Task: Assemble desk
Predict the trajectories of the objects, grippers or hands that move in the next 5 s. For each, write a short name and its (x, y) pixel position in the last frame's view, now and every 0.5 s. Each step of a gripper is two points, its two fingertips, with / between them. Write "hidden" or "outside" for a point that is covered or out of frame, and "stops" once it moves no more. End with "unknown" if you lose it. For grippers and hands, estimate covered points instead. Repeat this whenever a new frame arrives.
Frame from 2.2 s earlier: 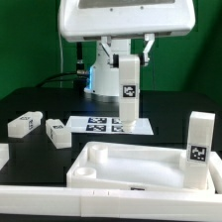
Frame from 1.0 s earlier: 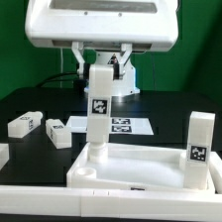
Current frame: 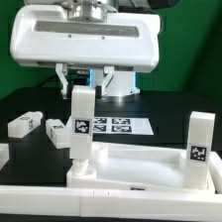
white desk leg: (82, 126) (90, 128) (90, 130) (90, 133) (90, 134) (90, 136) stops
gripper: (74, 98)/(95, 99) (80, 100)/(101, 101) (80, 103)/(101, 104) (80, 108)/(101, 109) (80, 109)/(101, 110) (80, 111)/(101, 112) (65, 103)/(110, 108) (61, 90)/(109, 94) (68, 103)/(114, 104) (81, 109)/(127, 105) (73, 111)/(120, 112)

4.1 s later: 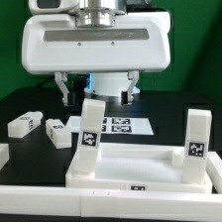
white desk leg: (90, 137) (90, 137) (90, 137) (90, 137) (86, 136) (85, 137) (91, 138) (94, 140) (97, 141) stops
white desk top: (138, 168) (138, 168) (138, 168) (138, 168) (137, 168) (139, 168) (144, 167) (143, 167) stops
white desk leg: (197, 147) (197, 147) (197, 147) (197, 147) (196, 147) (197, 146) (204, 142) (204, 141) stops
gripper: (73, 105)/(119, 104) (81, 109)/(126, 105) (71, 111)/(118, 112) (76, 112)/(115, 113) (79, 111)/(101, 112) (74, 112)/(95, 112) (80, 112)/(98, 113) (84, 112)/(98, 113) (96, 112)/(102, 114) (88, 111)/(114, 115) (79, 112)/(122, 114)

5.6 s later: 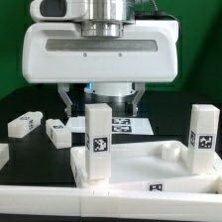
white desk leg: (99, 142) (100, 142) (100, 143) (102, 143) (108, 143) (111, 143) stops
white desk top: (142, 166) (142, 166) (142, 166) (139, 165) (135, 164) (134, 163) (134, 163) (134, 163) (134, 163) (135, 164) (136, 164)
white desk leg: (203, 139) (203, 139) (203, 139) (199, 135) (194, 129) (193, 128) (193, 128) (193, 128) (193, 128) (194, 129) (195, 131)
gripper: (76, 116)/(124, 115) (84, 117)/(114, 116) (89, 116)/(110, 116) (89, 117)/(109, 117) (103, 116)/(119, 118) (99, 116)/(126, 119) (93, 117)/(139, 119) (89, 120)/(135, 118) (88, 120)/(128, 116) (100, 119)/(118, 117) (100, 119)/(121, 119)

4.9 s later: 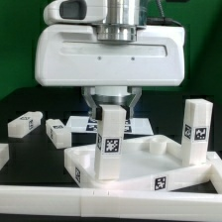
white desk leg: (110, 143) (119, 145) (127, 146) (133, 147) (134, 147) (134, 147) (135, 147) (137, 147) (140, 148) (150, 148) (152, 148)
white desk top: (137, 164) (132, 163) (130, 163) (131, 163) (131, 163) (131, 163) (132, 163) (133, 163) (133, 163) (127, 164) (126, 164)
white desk leg: (197, 132) (189, 127) (185, 125) (185, 125) (185, 125) (185, 125) (186, 125) (187, 125) (184, 124) (167, 120) (166, 120)
gripper: (100, 119)/(120, 118) (110, 120)/(131, 121) (122, 121)/(140, 123) (113, 120)/(152, 124) (112, 122)/(159, 122) (116, 123)/(155, 120) (124, 122)/(146, 120) (126, 122)/(146, 121) (131, 122)/(152, 123) (146, 122)/(164, 125) (143, 122)/(171, 126)

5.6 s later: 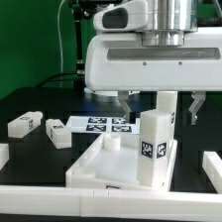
white desk leg: (154, 148) (154, 148) (155, 148) (159, 148) (163, 148) (167, 148) stops
white desk top: (126, 164) (126, 164) (126, 164) (126, 164) (134, 164) (145, 164) (149, 163) stops
white desk leg: (166, 120) (166, 120) (165, 120) (165, 120) (173, 120) (187, 123) (195, 125) stops
gripper: (136, 123)/(184, 124) (141, 123)/(184, 120) (147, 124)/(170, 121) (150, 124)/(167, 122) (152, 123)/(174, 123) (161, 123)/(182, 125) (161, 122)/(182, 125) (150, 122)/(196, 126) (147, 125)/(192, 123) (152, 123)/(189, 120) (152, 125)/(181, 120)

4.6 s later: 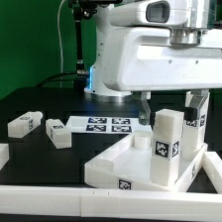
white desk leg: (166, 148) (166, 148) (161, 146) (155, 145) (166, 146) (169, 147) stops
white desk top: (149, 163) (149, 163) (146, 161) (144, 160) (144, 162) stops
white desk leg: (195, 125) (195, 125) (196, 125) (197, 125) (188, 121) (186, 120) stops
gripper: (152, 123)/(187, 120) (151, 125)/(181, 120) (154, 123)/(171, 121) (145, 121)/(164, 120) (138, 94)/(175, 94) (117, 87)/(158, 87) (111, 92)/(152, 93) (100, 106)/(141, 107) (91, 112)/(132, 113) (93, 116)/(131, 121) (97, 123)/(131, 129)

